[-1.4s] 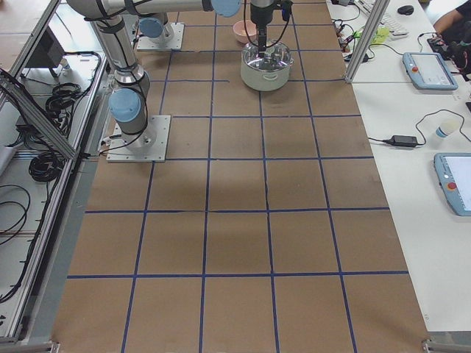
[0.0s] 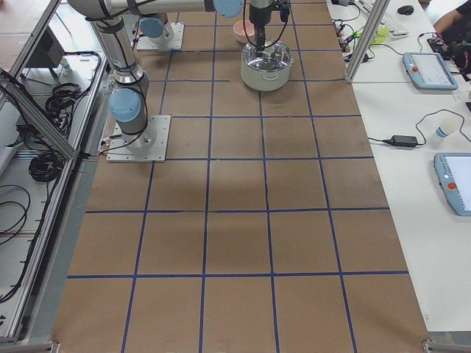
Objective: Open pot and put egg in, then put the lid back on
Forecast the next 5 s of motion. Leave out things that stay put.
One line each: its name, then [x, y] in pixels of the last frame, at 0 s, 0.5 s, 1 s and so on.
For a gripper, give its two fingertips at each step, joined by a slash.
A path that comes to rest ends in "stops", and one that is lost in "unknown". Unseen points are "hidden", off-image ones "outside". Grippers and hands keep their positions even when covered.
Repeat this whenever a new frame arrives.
robot's left gripper: outside outside/[246, 6] [256, 8]/[247, 16] [254, 18]/[244, 25] [255, 23]/[244, 30] [254, 25]/[243, 31] [255, 25]/[242, 31] [253, 26]/[240, 31] [252, 28]/[239, 33] [252, 31]/[239, 36] [251, 34]/[242, 37]
robot's right gripper: [258, 42]/[260, 57] [255, 42]/[258, 57] [262, 40]/[264, 53] [269, 37]/[271, 50] [265, 38]/[267, 50] [267, 41]/[269, 52] [268, 45]/[269, 56] [267, 44]/[269, 55] [267, 44]/[269, 54] [268, 46]/[269, 53] [270, 41]/[271, 47]

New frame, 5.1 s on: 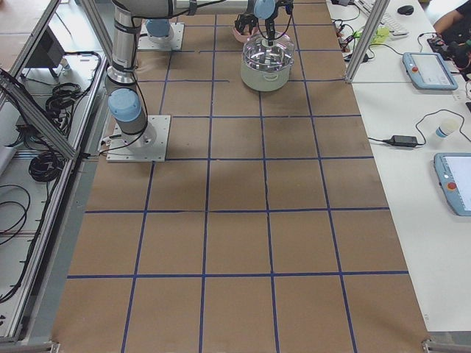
glass pot lid: [269, 51] [263, 55] [257, 58] [254, 60] [254, 61] [253, 61] [252, 61] [252, 62] [253, 61] [256, 58] [260, 54]
brown egg: [245, 32] [245, 32] [245, 32] hidden hidden hidden hidden hidden hidden hidden [264, 57]
robot's left gripper: [250, 35]/[242, 37] [250, 35]/[244, 38] [250, 35]/[244, 38] [252, 27]/[246, 30] [258, 18]/[253, 22] [266, 22]/[263, 26] [266, 37]/[264, 41] [267, 46]/[265, 51] [269, 43]/[266, 49] [274, 23]/[271, 32] outside
robot's right gripper: [270, 40]/[271, 46] [266, 40]/[268, 47] [260, 47]/[260, 54] [257, 49]/[257, 57] [257, 49]/[256, 57] [256, 50]/[256, 58] [255, 50]/[255, 58] [255, 50]/[254, 58] [254, 50]/[254, 58] [255, 49]/[255, 57] [263, 43]/[263, 51]

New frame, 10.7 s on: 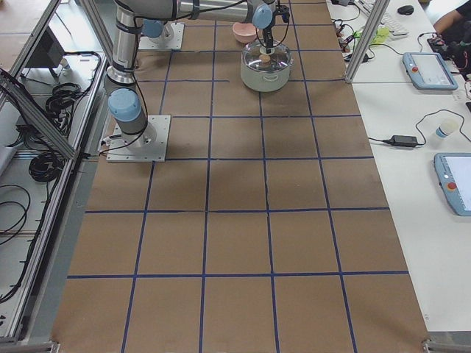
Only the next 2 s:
robot's right gripper: [267, 48]/[269, 54] [268, 41]/[270, 52] [266, 41]/[267, 53] [260, 46]/[259, 60] [258, 44]/[258, 59]

